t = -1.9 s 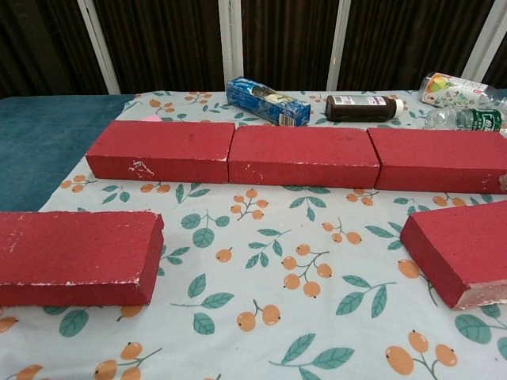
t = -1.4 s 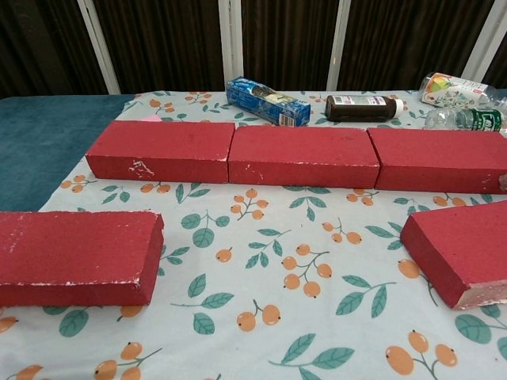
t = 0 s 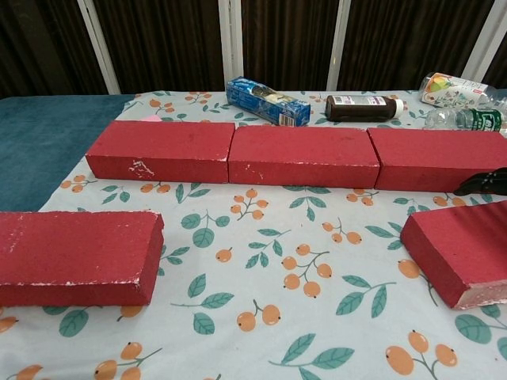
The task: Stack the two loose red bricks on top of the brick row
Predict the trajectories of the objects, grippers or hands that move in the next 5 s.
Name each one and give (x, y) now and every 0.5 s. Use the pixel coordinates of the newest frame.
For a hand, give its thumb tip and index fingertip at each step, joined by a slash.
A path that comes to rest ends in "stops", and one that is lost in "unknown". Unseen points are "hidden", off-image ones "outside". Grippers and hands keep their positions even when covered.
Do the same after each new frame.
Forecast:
red brick with large pale chip: (490, 252) (488, 250) (488, 248) (490, 247) (492, 249) (502, 211) (471, 152) (422, 116) (398, 116) (395, 118) (389, 126)
right robot hand: (505, 285)/(456, 193) (505, 285)/(448, 195) (505, 284)/(449, 197) (505, 283)/(450, 200) (505, 284)/(452, 204) (505, 240)/(477, 164) (483, 178)/(440, 108) (429, 138)/(383, 75) (389, 136)/(356, 79) (383, 139)/(353, 85) (379, 145)/(350, 93)

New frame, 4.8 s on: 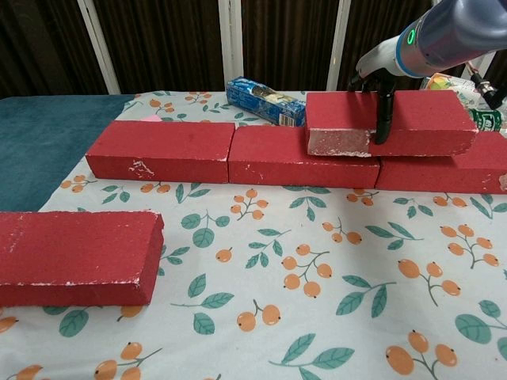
red brick with large pale chip: (390, 123) (388, 131) (386, 132) stops
right robot hand: (379, 142)/(350, 90) (379, 149)/(351, 97) (376, 150)/(349, 100) (375, 152)/(349, 101) (376, 153)/(349, 102) (372, 151)/(347, 101) (372, 151)/(346, 100) (367, 144)/(341, 93) (378, 128)/(348, 66) (440, 112)/(386, 31) outside

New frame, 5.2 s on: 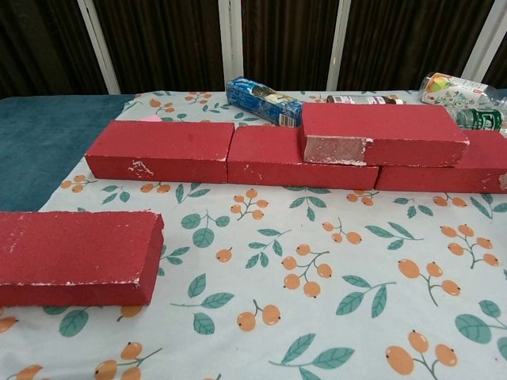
left robot hand: outside outside (3, 258)/(57, 172) (11, 273)/(97, 183) (17, 277)/(95, 187) (17, 287)/(93, 199) (21, 297)/(96, 210) (25, 294)/(96, 208) (11, 295)/(86, 211) (13, 288)/(89, 209) (19, 279)/(96, 205)

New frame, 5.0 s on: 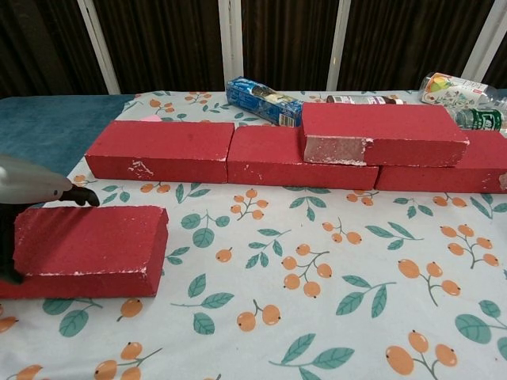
red brick with scuffed edges: (63, 252) (62, 253) (62, 253) (68, 235) (82, 197) (128, 136) (170, 108) (194, 108) (207, 115) (215, 123) (223, 127)
left robot hand: (19, 279)/(96, 205) (17, 281)/(94, 206) (19, 282)/(98, 205) (26, 262)/(102, 187) (45, 223)/(115, 151) (98, 151)/(152, 95) (149, 117)/(187, 73) (177, 116)/(211, 76) (191, 122)/(226, 83) (198, 129)/(234, 91) (206, 133)/(240, 95)

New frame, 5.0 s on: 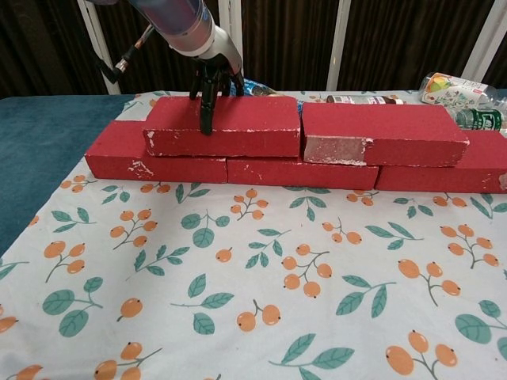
left robot hand: (206, 133)/(240, 95) (209, 135)/(243, 97) (210, 137)/(244, 98) (211, 137)/(244, 99) (210, 137)/(244, 99) (208, 137)/(241, 98) (205, 135)/(238, 97) (203, 121)/(234, 86) (157, 105)/(188, 69) (114, 117)/(148, 85) (104, 138)/(142, 110)

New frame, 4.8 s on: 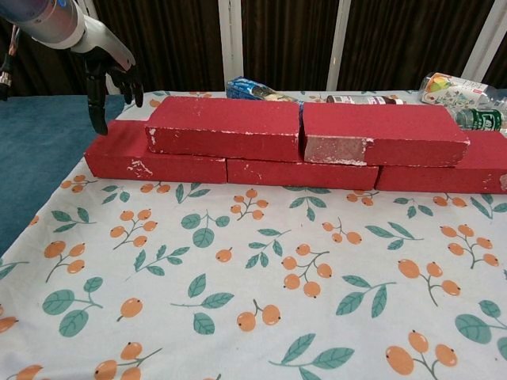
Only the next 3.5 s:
left robot hand: (102, 132)/(139, 104) (107, 144)/(144, 116) (114, 150)/(150, 118) (120, 152)/(156, 119) (103, 146)/(138, 122) (72, 131)/(117, 94) outside outside

